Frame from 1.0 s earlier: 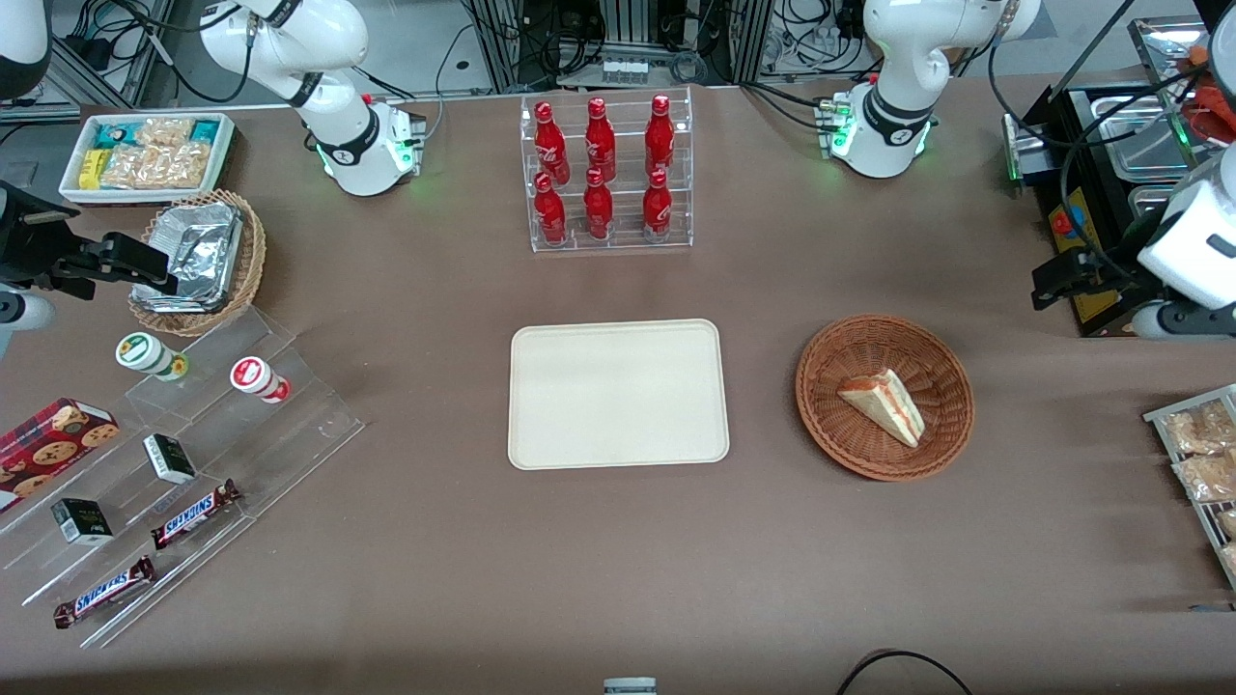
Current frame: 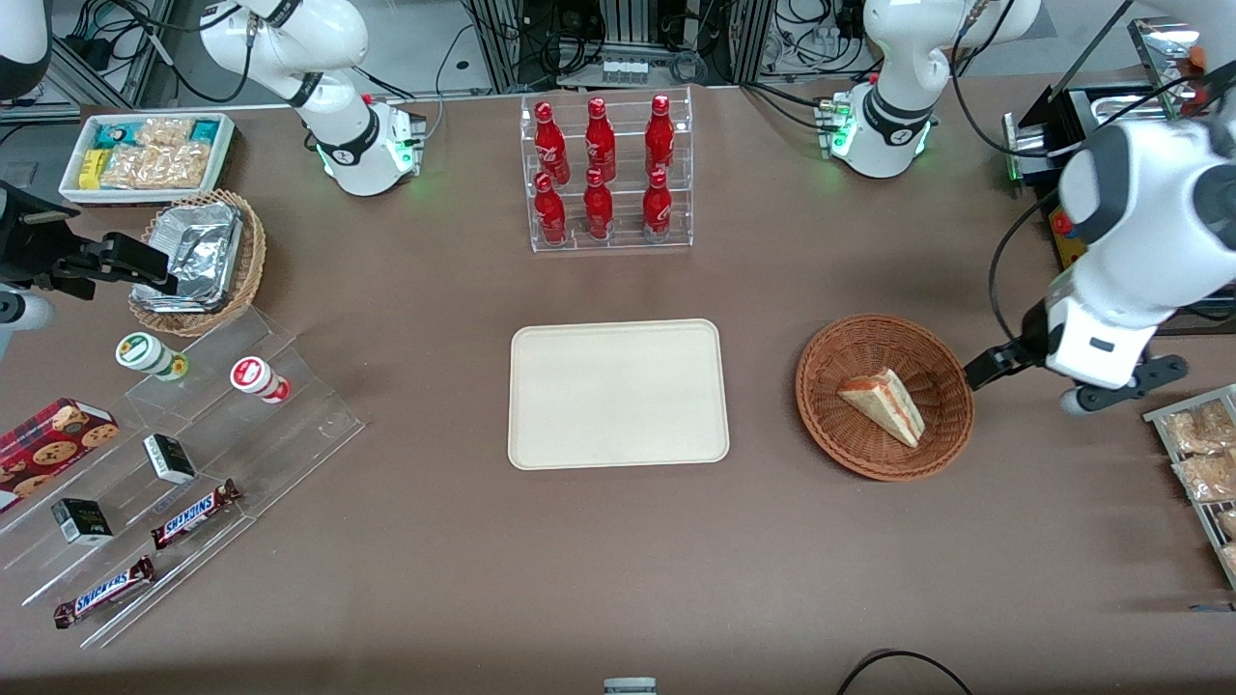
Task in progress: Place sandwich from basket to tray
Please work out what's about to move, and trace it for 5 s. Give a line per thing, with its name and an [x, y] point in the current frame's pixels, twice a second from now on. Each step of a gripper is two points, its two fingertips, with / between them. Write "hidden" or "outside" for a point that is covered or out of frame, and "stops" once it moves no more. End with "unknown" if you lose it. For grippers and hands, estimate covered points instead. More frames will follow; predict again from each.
triangular sandwich: [884, 405] [884, 405] [884, 405] [884, 405] [896, 398] [829, 395] [738, 394] [647, 392] [616, 391] stops
gripper: [972, 385]/[1030, 363] [901, 403]/[939, 369] [879, 409]/[913, 375] [875, 408]/[895, 386] [891, 394]/[899, 386] [814, 368]/[823, 364] [677, 343]/[687, 342] [615, 361]/[623, 361] [612, 375]/[620, 375] [595, 370]/[624, 371] [611, 360]/[672, 354]

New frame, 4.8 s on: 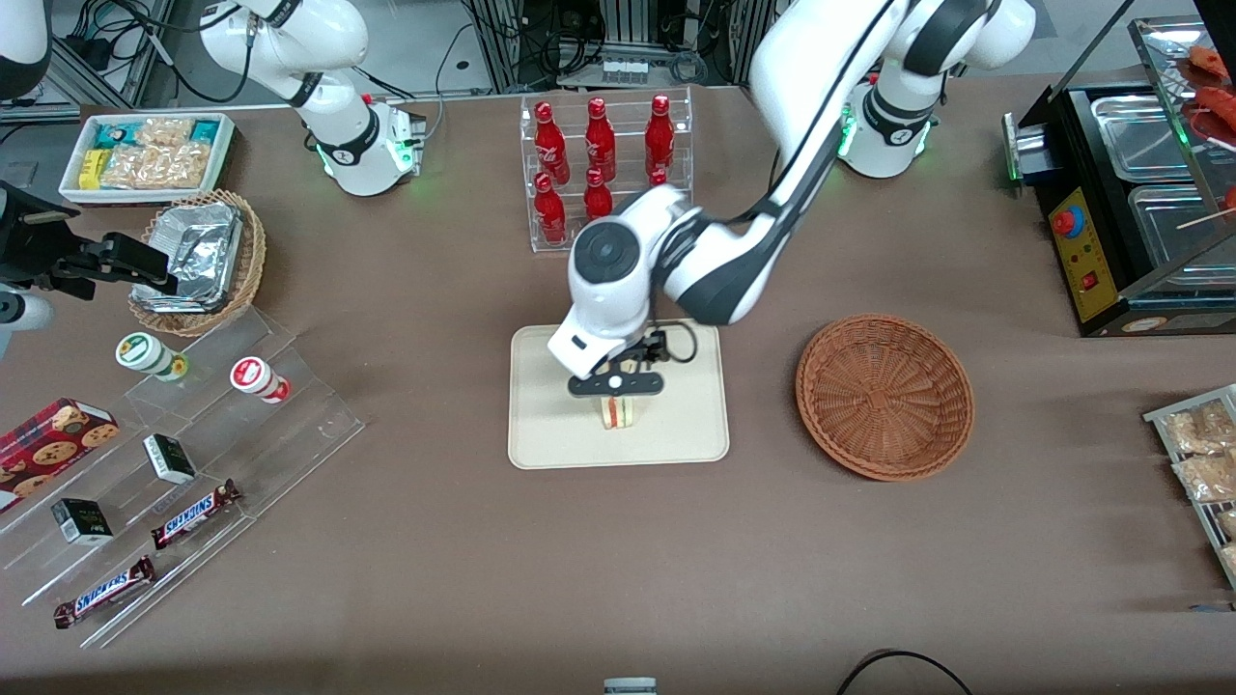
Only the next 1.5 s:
gripper: [591, 368]/[644, 366] [709, 344]/[778, 328] [907, 288]/[982, 275] [1034, 260]/[1116, 256]

